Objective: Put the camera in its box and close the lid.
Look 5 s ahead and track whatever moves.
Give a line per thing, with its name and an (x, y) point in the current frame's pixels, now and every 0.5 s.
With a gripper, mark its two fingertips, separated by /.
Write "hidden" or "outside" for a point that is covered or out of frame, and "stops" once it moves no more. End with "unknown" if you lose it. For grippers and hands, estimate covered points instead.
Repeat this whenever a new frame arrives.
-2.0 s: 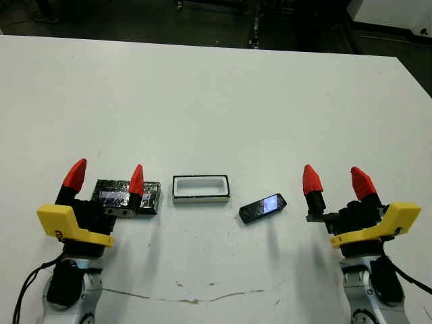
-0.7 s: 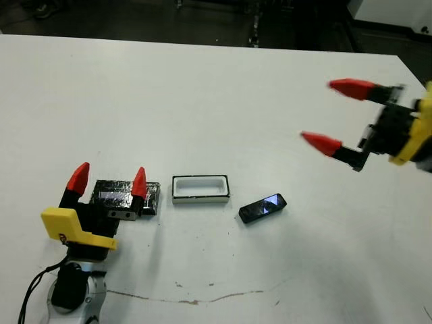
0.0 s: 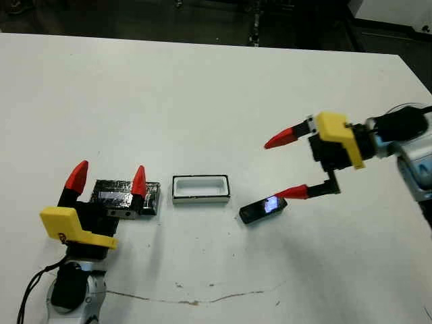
black camera: (263, 209) (263, 209) (263, 209) (263, 209) (263, 207) (268, 196) (266, 167) (230, 145) (201, 156) (200, 170) (202, 171)
right gripper: (274, 196)/(265, 147) (265, 213)/(250, 166) (263, 227)/(247, 183) (259, 233)/(244, 195) (251, 222)/(245, 202) (253, 209)/(249, 191) (249, 178)/(251, 162) (213, 155)/(218, 138) (184, 166)/(188, 149) (184, 181)/(186, 164) (186, 182)/(188, 165)

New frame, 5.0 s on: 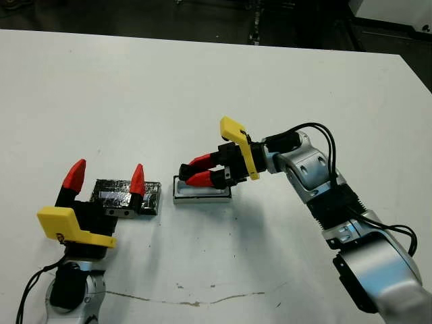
black camera: (202, 171) (202, 176) (201, 181) (201, 185) stops
left gripper: (84, 159)/(140, 164) (84, 160)/(140, 165) (84, 162)/(140, 166) (84, 163)/(140, 167) (85, 163)/(141, 167) (85, 163)/(141, 167) (85, 163)/(141, 167) (81, 157)/(138, 164) (79, 139)/(131, 160) (99, 125)/(115, 176) (133, 135)/(124, 195)
right gripper: (186, 182)/(188, 165) (187, 187)/(189, 170) (186, 191)/(187, 174) (185, 196)/(187, 176) (189, 196)/(189, 170) (195, 193)/(195, 159) (217, 176)/(221, 140) (277, 157)/(294, 140) (311, 171)/(320, 167) (313, 173)/(319, 170) (314, 174)/(318, 172)

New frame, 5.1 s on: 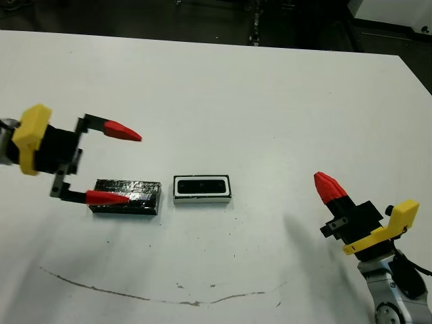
glossy black box lid: (126, 197) (126, 197) (126, 197) (126, 197) (126, 197) (126, 197) (126, 193) (126, 185) (129, 177) (147, 165) (167, 169)
left gripper: (142, 140)/(130, 200) (151, 157)/(139, 212) (154, 169)/(142, 220) (153, 169)/(144, 217) (148, 169)/(138, 216) (143, 171)/(136, 215) (139, 169)/(136, 207) (135, 167)/(137, 198) (136, 162)/(142, 187) (152, 149)/(160, 175) (171, 154)/(179, 180)

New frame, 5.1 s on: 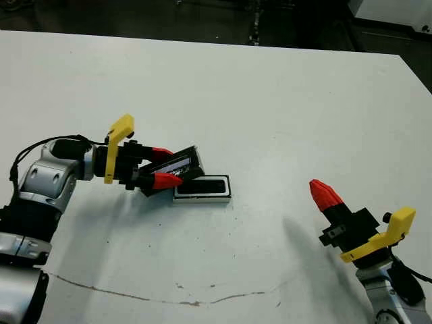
glossy black box lid: (171, 171) (174, 176) (177, 180) (184, 183) (192, 185) (199, 186) (205, 187) (210, 188) (210, 188) (206, 188) (202, 188)
left gripper: (175, 155)/(183, 182) (179, 161)/(186, 186) (183, 164)/(187, 191) (191, 167)/(195, 195) (200, 170)/(204, 199) (207, 170)/(211, 199) (213, 171)/(217, 200) (219, 172)/(221, 203) (219, 171)/(220, 208) (211, 170)/(213, 212) (182, 167)/(188, 210)

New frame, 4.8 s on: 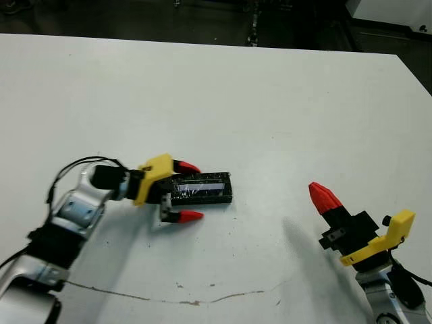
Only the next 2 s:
left gripper: (200, 171)/(204, 215) (155, 160)/(164, 201) (123, 144)/(148, 178) (111, 137)/(142, 153) (116, 155)/(130, 161)
right gripper: (309, 185)/(314, 182) (307, 186)/(312, 183) (306, 186)/(311, 183) (309, 182)/(314, 180) (321, 166)/(326, 165)

